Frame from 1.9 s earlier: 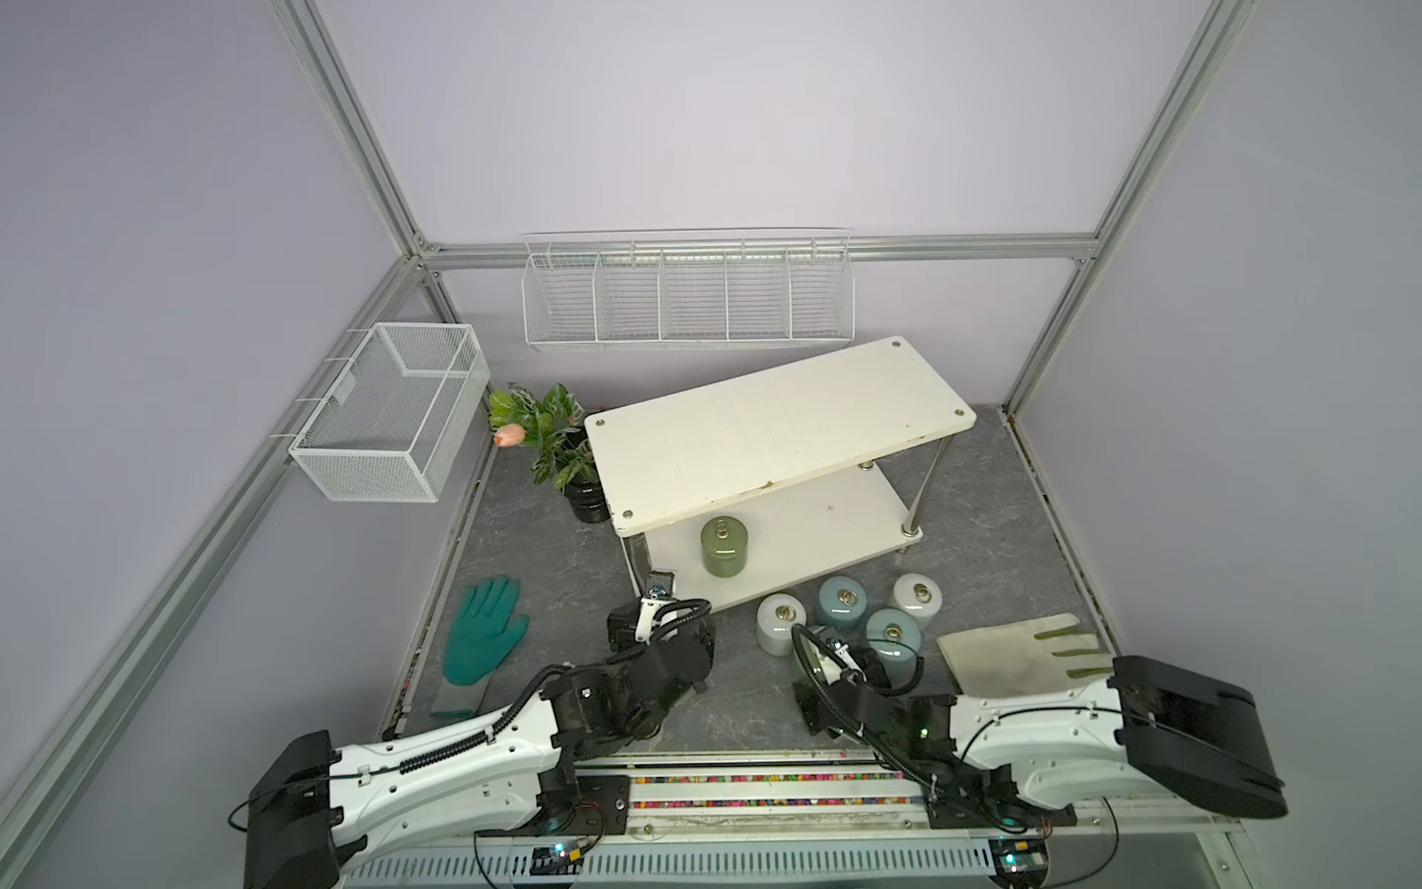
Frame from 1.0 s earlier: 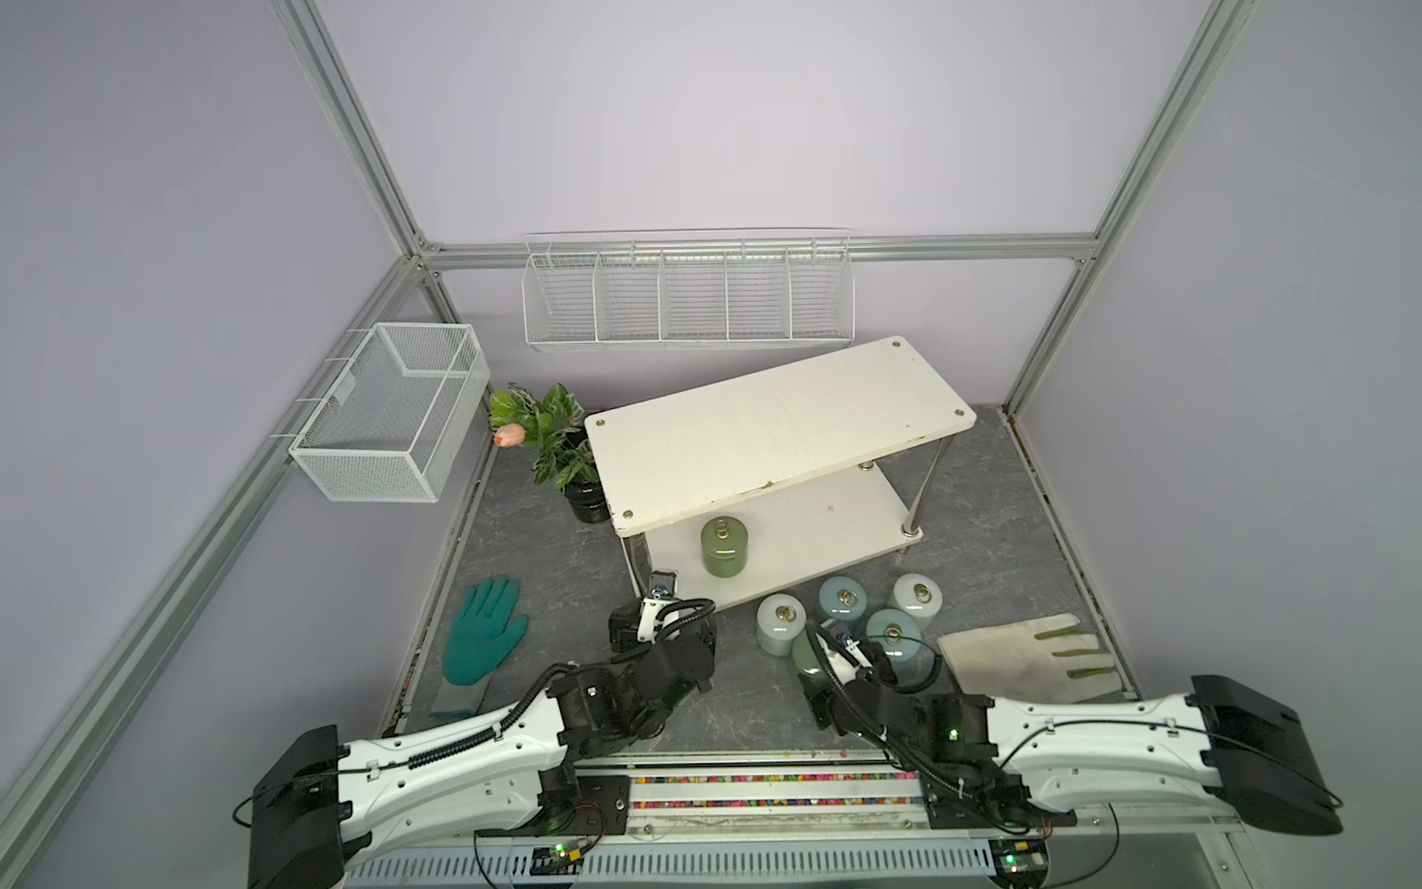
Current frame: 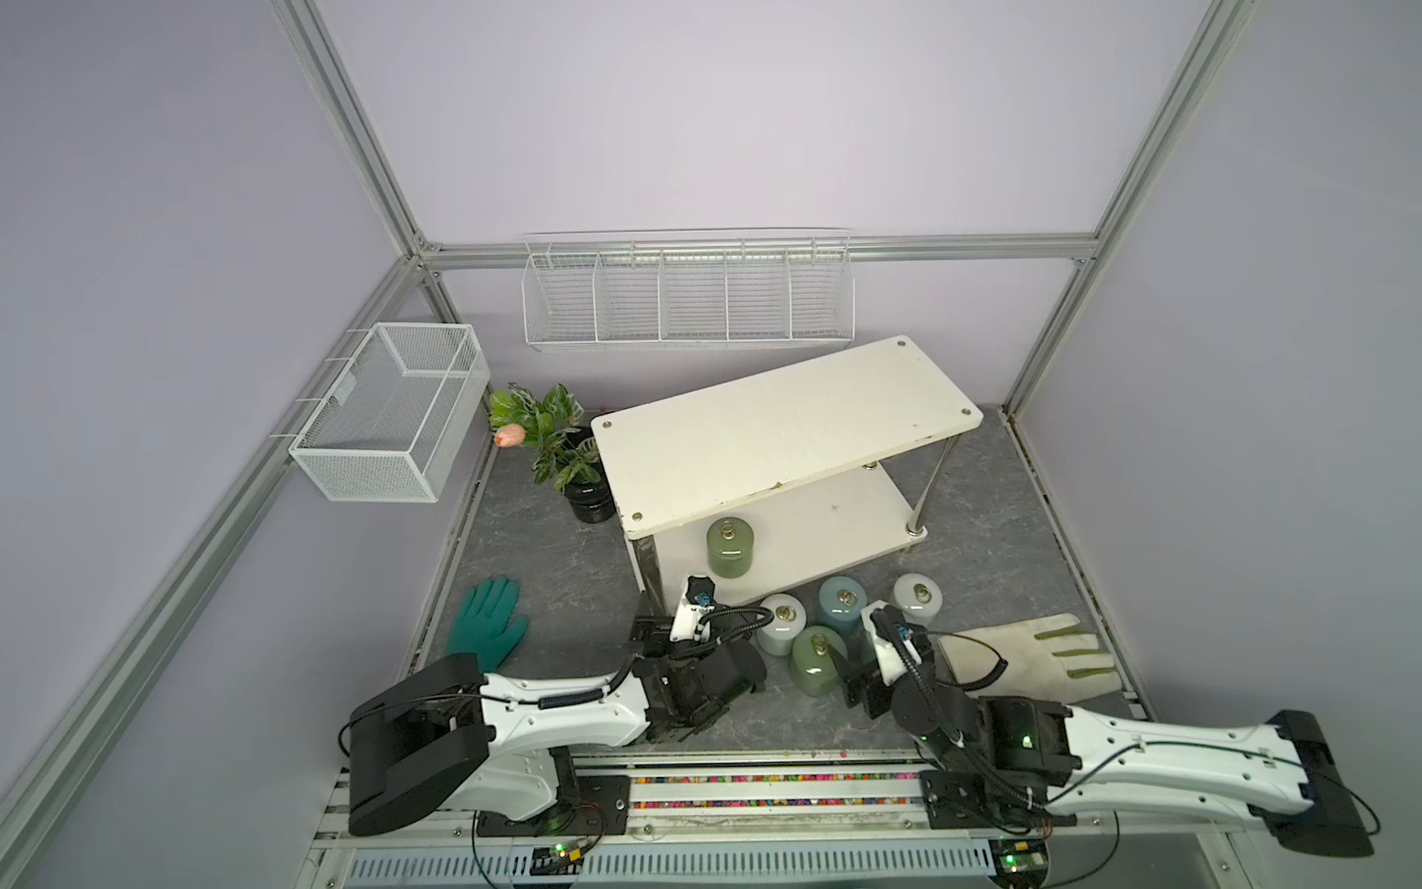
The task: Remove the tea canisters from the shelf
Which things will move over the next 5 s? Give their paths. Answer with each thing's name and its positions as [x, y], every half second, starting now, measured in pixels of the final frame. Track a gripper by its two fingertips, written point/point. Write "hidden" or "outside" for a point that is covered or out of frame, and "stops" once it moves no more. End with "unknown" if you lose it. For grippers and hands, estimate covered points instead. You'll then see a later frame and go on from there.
robot's left gripper: [646, 593]/[707, 597] [638, 593]/[702, 588] [612, 601]/[677, 591] [610, 611]/[675, 608] stops
robot's right gripper: [830, 647]/[879, 619] [824, 644]/[874, 615] [804, 643]/[852, 610] [746, 612]/[791, 581] [705, 593]/[746, 560] [704, 574]/[745, 546] [700, 564]/[742, 537] [696, 555]/[738, 530] stops

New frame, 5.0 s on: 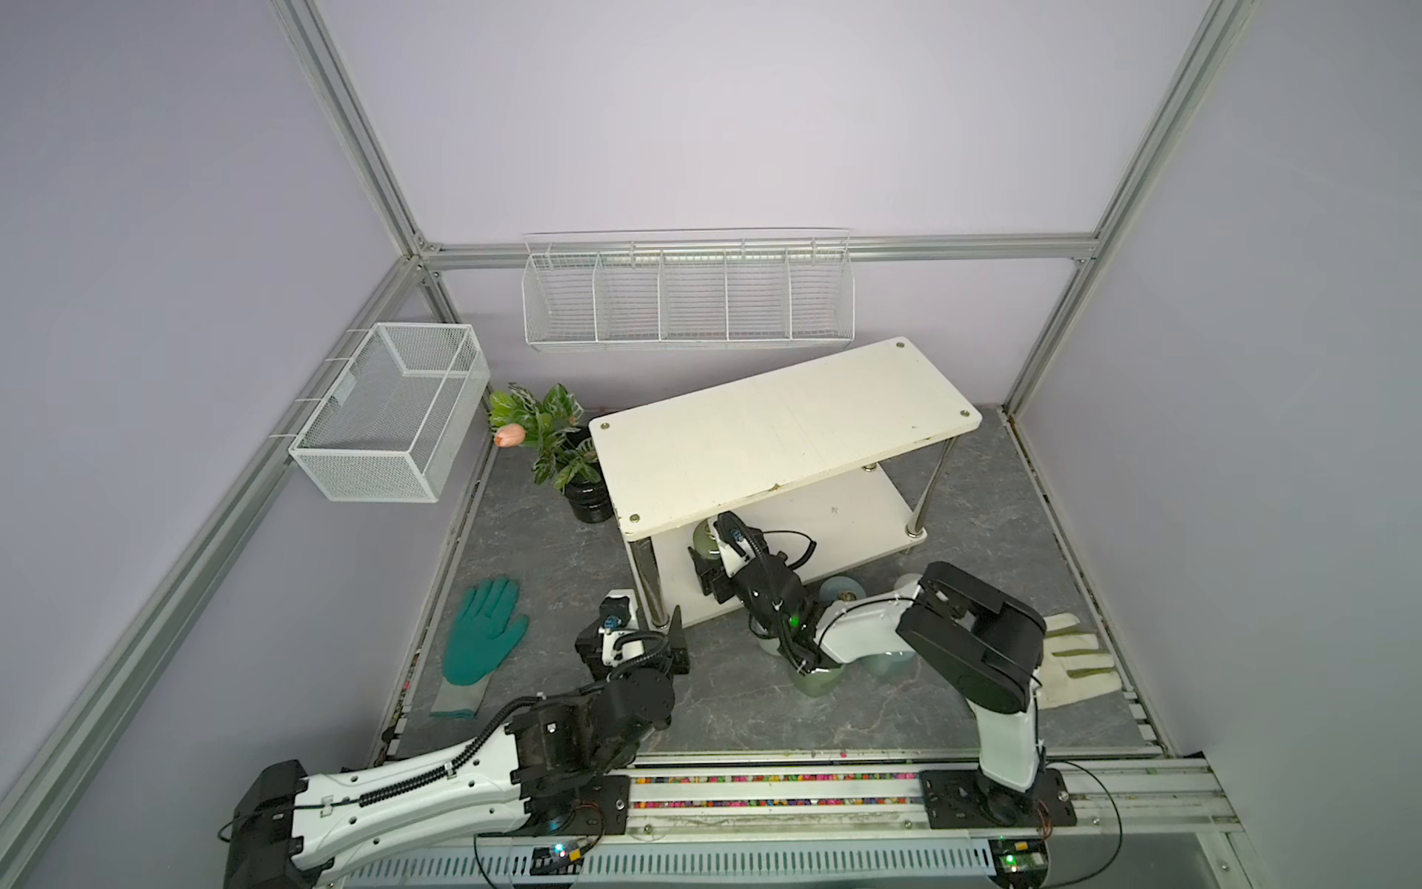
olive green tea canister: [713, 547] [713, 562] [715, 581] [720, 609] [721, 641] [715, 663] stops
robot's left gripper: [613, 610]/[678, 610] [613, 612]/[678, 611] [612, 611]/[677, 611] [609, 612]/[674, 611] [609, 612]/[674, 611] [610, 612]/[674, 611] [610, 612]/[675, 612] [610, 612]/[675, 612] [612, 613]/[677, 614] [596, 605]/[662, 601] [585, 597]/[656, 580]
robot's right gripper: [690, 548]/[727, 526] [691, 570]/[727, 543] [691, 584]/[727, 552] [696, 624]/[730, 587] [698, 653]/[729, 613] [693, 680]/[721, 641] [691, 678]/[724, 638] [691, 678]/[725, 638] [688, 676]/[723, 631] [708, 635]/[751, 593] [843, 584]/[902, 573]

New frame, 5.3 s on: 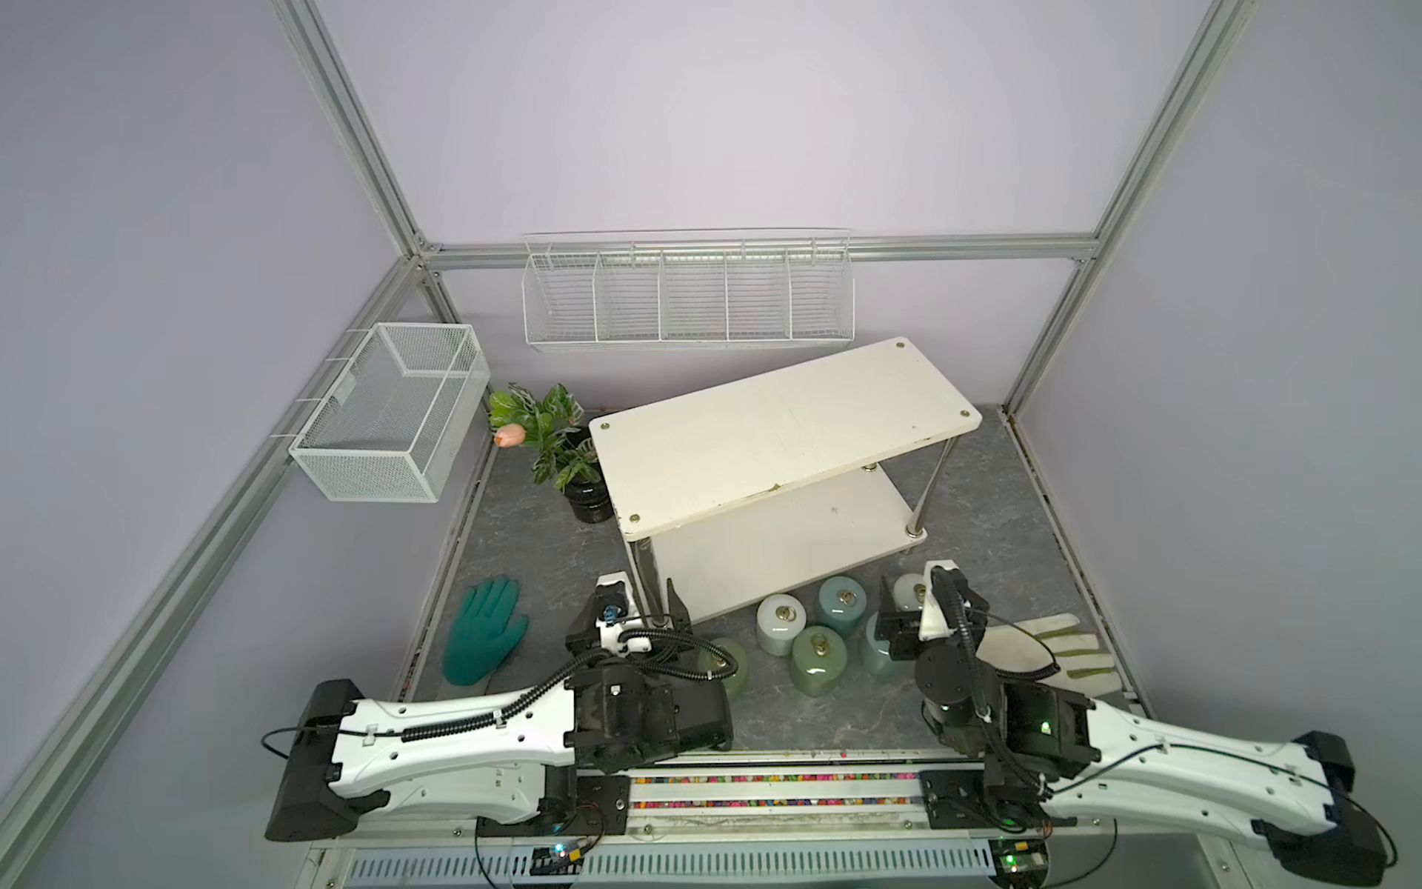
robot's left gripper: [593, 598]/[667, 584] [580, 614]/[652, 593] [541, 590]/[607, 573] [462, 540]/[538, 536] [418, 488]/[509, 486] [473, 400]/[586, 405] [527, 368]/[611, 362] [500, 434]/[568, 409] [505, 499]/[564, 467] [510, 521]/[566, 488] [494, 528]/[547, 493]
robot's right gripper: [884, 578]/[946, 575] [886, 578]/[948, 575] [874, 581]/[935, 575] [873, 575]/[934, 568] [870, 565]/[932, 558] [867, 564]/[929, 556] [879, 558]/[942, 553] [888, 551]/[951, 548] [919, 541]/[981, 545] [966, 546]/[1022, 563] [968, 533]/[1019, 549]

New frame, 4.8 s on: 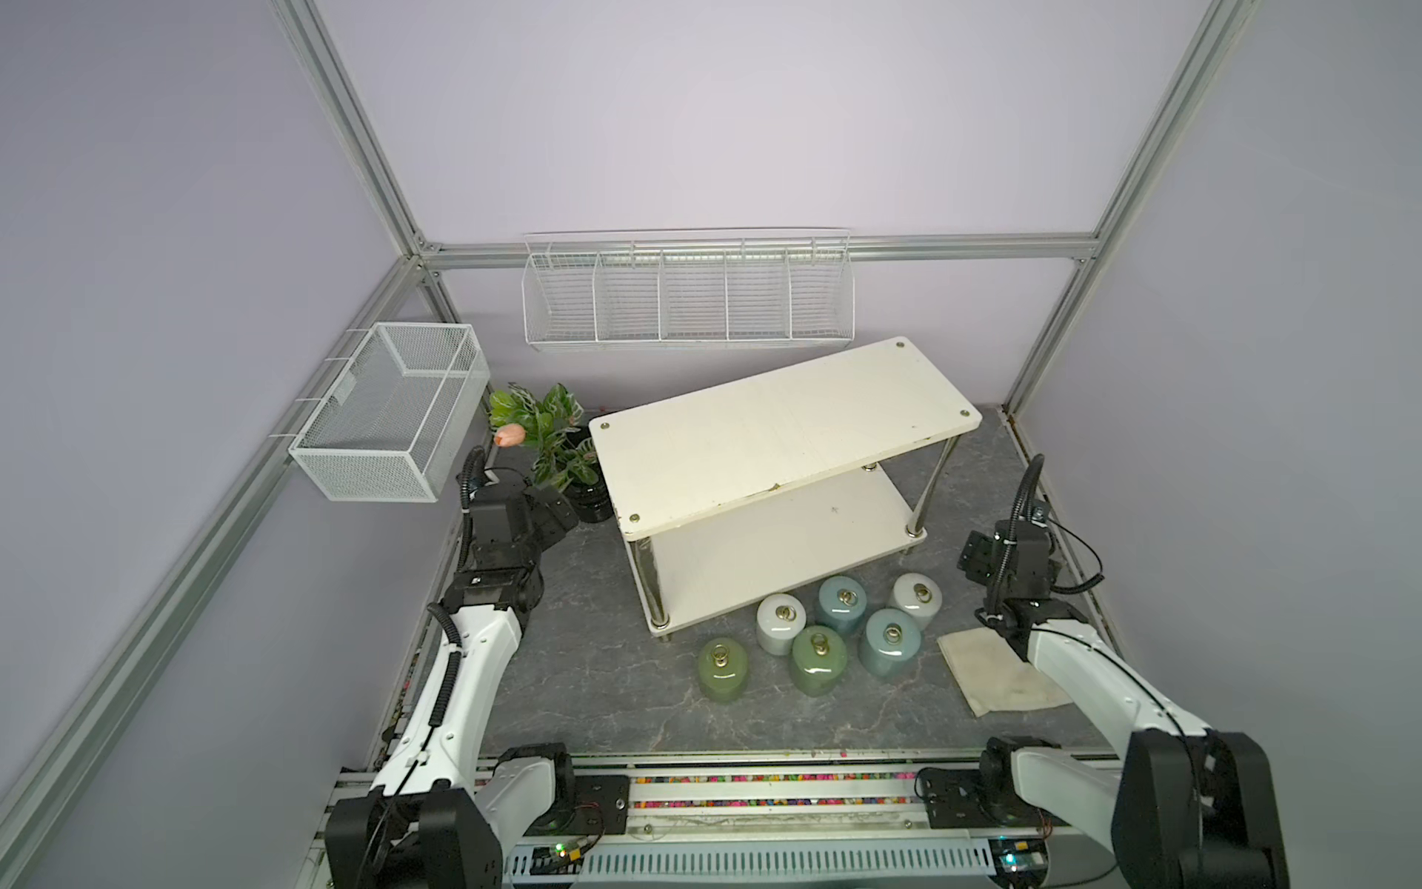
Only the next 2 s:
robot's left gripper: [502, 531]/[555, 497] [485, 530]/[538, 496] [478, 557]/[532, 523] [516, 539]/[571, 517] [528, 534]/[584, 519]
robot's right gripper: [979, 540]/[1031, 560] [958, 532]/[1008, 544] [950, 528]/[1000, 537] [945, 520]/[995, 528] [934, 526]/[983, 531]

